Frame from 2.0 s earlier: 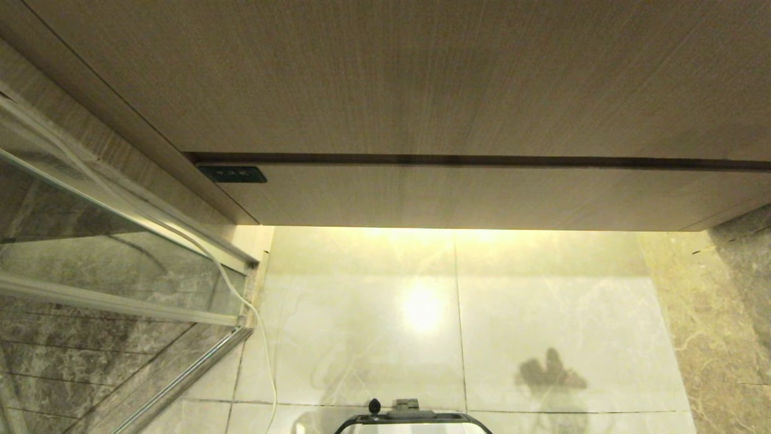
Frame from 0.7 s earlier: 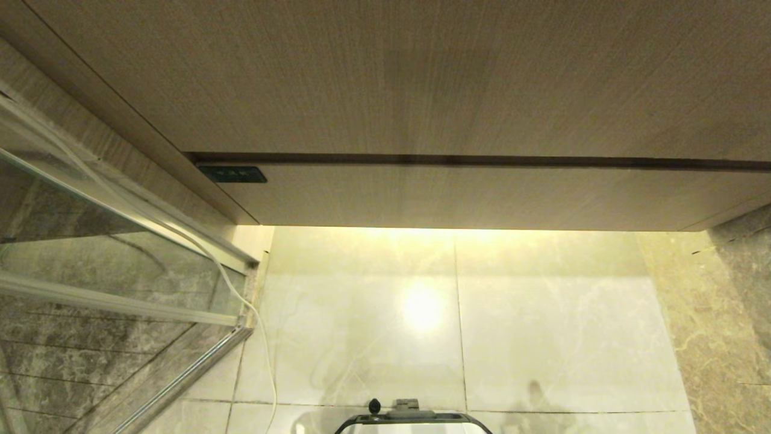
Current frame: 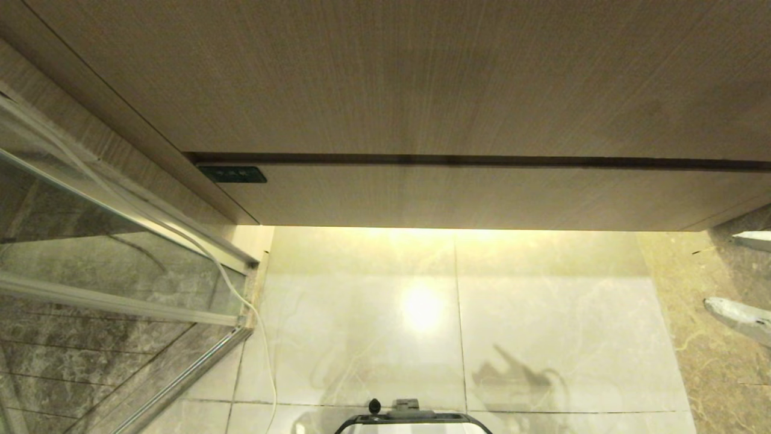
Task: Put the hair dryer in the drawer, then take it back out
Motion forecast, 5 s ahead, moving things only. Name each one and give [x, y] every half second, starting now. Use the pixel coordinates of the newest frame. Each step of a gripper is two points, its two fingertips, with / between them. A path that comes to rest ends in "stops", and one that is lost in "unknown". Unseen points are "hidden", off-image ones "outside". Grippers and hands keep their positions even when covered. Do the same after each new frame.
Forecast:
robot's right gripper: [700, 307]/[728, 240] [656, 282]/[705, 196] [579, 253]/[629, 166] [551, 229]/[591, 147] [560, 246]/[587, 171] [552, 267]/[571, 196] [526, 246]/[546, 181] [521, 239]/[535, 175] [526, 234]/[537, 171] [525, 229]/[537, 166] [517, 229]/[528, 169]

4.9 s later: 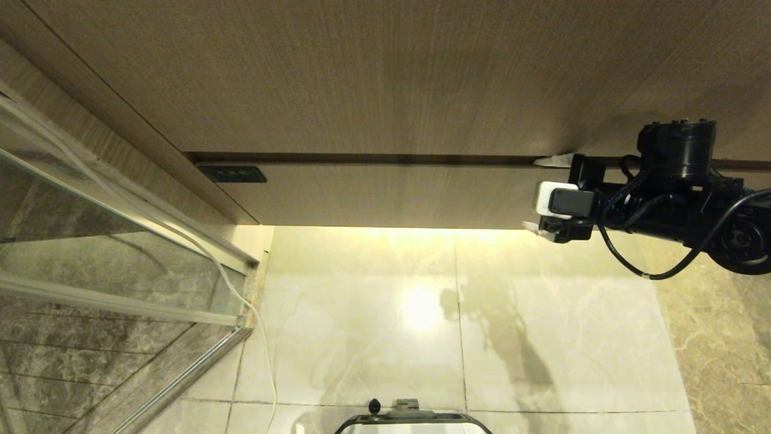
wooden drawer: [470, 193] [470, 201] [472, 224] [474, 243] [476, 264] [478, 288] [479, 306] stops
white hair dryer: hidden hidden [634, 172] [641, 199] [645, 216] [650, 232] [656, 249] stops
robot's right gripper: [518, 229]/[529, 168] [530, 263]/[536, 204] [544, 279]/[550, 220] [587, 338]/[591, 273] [630, 348]/[656, 281] [691, 303]/[762, 249] [749, 261]/outside [740, 250]/outside [711, 233]/outside [719, 243]/[752, 239] [721, 248]/[728, 247]

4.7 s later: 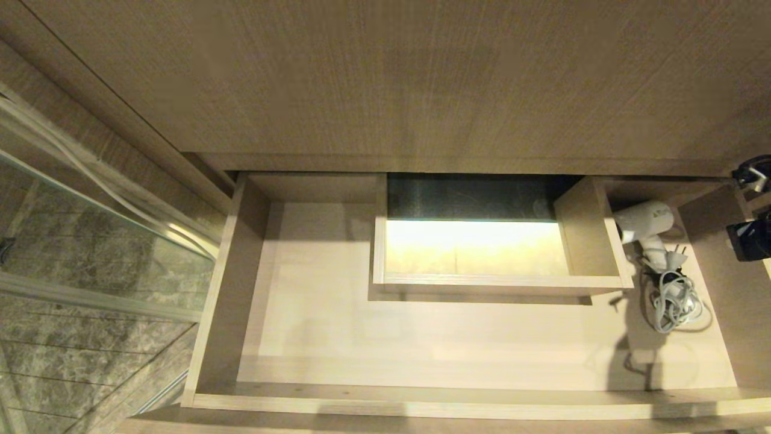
white hair dryer: [658, 253] [658, 253] [658, 253] [658, 253] [657, 253] [662, 253] [682, 247] [737, 259] hidden hidden hidden
robot's right gripper: [730, 243]/[732, 243] [694, 253]/[721, 247] [650, 261]/[690, 253] [647, 266]/[693, 256] [636, 265]/[681, 254] [647, 263]/[668, 258] [668, 254]/[689, 248] [749, 284]/outside outside outside outside

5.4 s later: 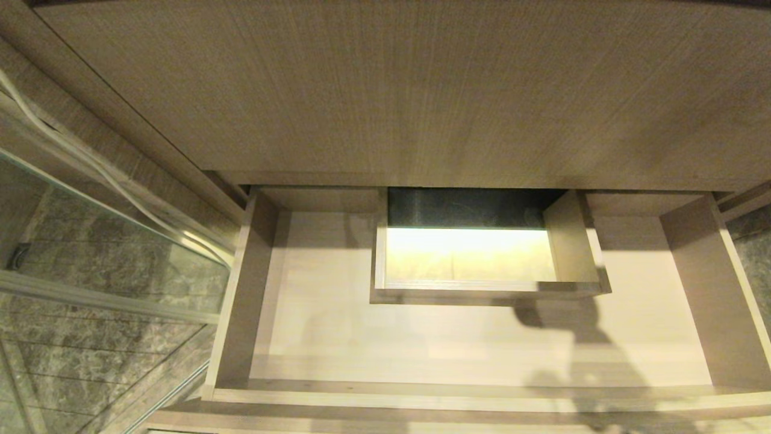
wooden drawer: [478, 317] [474, 317] [470, 323] [469, 325] [469, 325] [470, 341] [472, 354] stops
white hair dryer: hidden hidden hidden hidden hidden hidden hidden [754, 51] [726, 57] [674, 73] [638, 95]
robot's right gripper: outside outside outside outside outside outside outside outside [726, 82]/[730, 38] [678, 103]/[679, 65] [669, 123]/[671, 57]

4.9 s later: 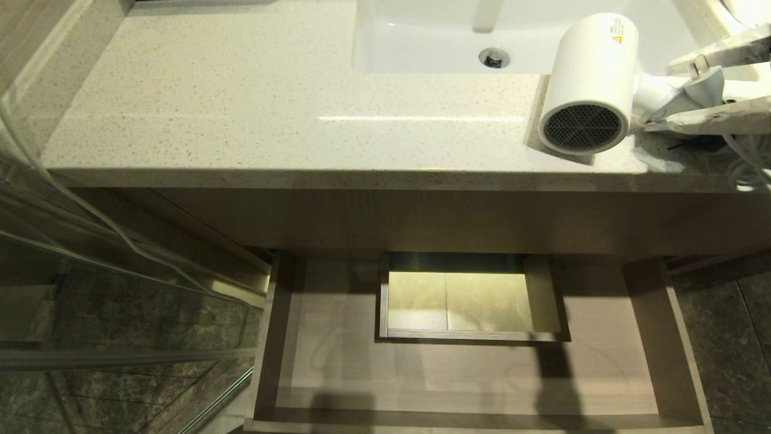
wooden drawer: [472, 356] [472, 356] [472, 356] [470, 343] [467, 310] [464, 276] [466, 262] [471, 259] [476, 279] [480, 295] [482, 305]
white hair dryer: [638, 95] [638, 95] [638, 95] [623, 81] [597, 43] [573, 7] hidden hidden hidden hidden hidden
robot's right gripper: [667, 119]/[668, 61] [736, 99]/[745, 29] outside outside outside outside outside outside outside outside outside

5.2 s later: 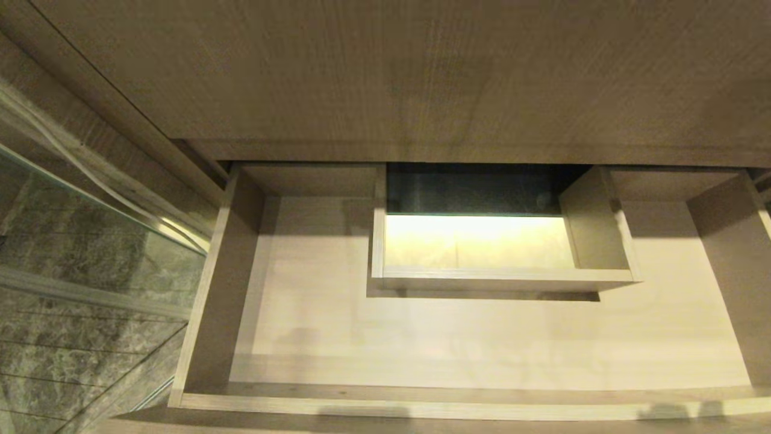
wooden drawer: [483, 306] [486, 307] [487, 307] [487, 307] [487, 307] [485, 293] [479, 248] [474, 204] [472, 186] stops

